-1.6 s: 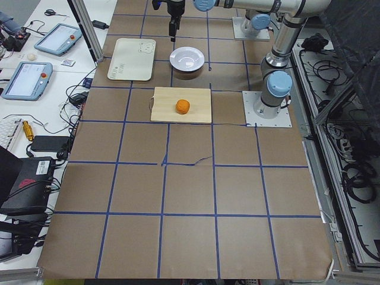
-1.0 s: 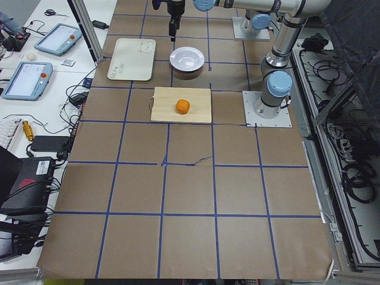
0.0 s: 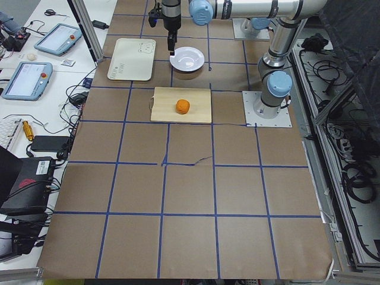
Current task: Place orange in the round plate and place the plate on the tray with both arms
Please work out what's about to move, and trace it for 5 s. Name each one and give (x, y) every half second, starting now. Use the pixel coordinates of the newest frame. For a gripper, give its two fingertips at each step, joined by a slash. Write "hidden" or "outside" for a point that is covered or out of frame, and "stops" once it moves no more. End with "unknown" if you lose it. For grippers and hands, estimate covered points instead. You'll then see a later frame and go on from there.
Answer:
orange: (183, 106) (183, 106) (184, 105) (184, 102) (182, 86) (180, 70) (181, 61) (184, 57) (187, 54) stops
robot's left gripper: (173, 55)/(175, 43) (177, 87)/(179, 75) (181, 106)/(185, 94) (183, 109)/(187, 100) (179, 103)/(182, 95) (179, 80)/(180, 72) (184, 61)/(185, 52) (190, 60)/(190, 51) (185, 56)/(186, 43) (182, 44)/(182, 32) (173, 48)/(177, 37)
robot's right gripper: outside outside outside outside outside outside outside outside (184, 1)/outside (180, 8)/(182, 1) (174, 21)/(176, 18)

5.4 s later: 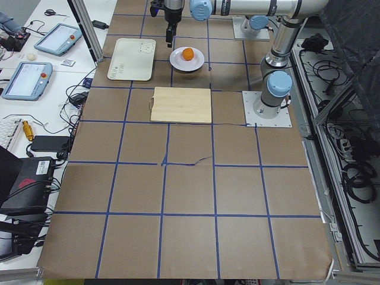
orange: (188, 54) (188, 54) (188, 54) (188, 54) (188, 54) (187, 55) (178, 58) (174, 56) (170, 51) (153, 48) (137, 47)
white round plate: (187, 59) (187, 59) (187, 59) (187, 59) (187, 59) (186, 59) (183, 58) (177, 54) (167, 47) (152, 46) (139, 44)
robot's right gripper: (174, 34)/(175, 32) (174, 46)/(175, 45) (178, 53)/(177, 51) (181, 55)/(180, 53) (181, 55)/(180, 53) (181, 56)/(180, 54) (180, 55)/(180, 55) (175, 52)/(175, 52) (165, 41)/(165, 41) (152, 37)/(152, 37) (139, 41)/(139, 42)

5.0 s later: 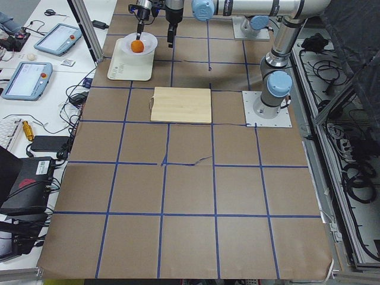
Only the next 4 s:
orange: (137, 46) (137, 51) (136, 56) stops
white round plate: (140, 44) (138, 48) (137, 53) stops
robot's right gripper: (140, 41)/(140, 41) (136, 46)/(136, 46) (137, 49)/(137, 49) (137, 48)/(137, 48) (137, 39)/(140, 39) (146, 30)/(151, 27) (157, 23)/(161, 18) (162, 17)/(166, 11) (164, 9)/(168, 2)

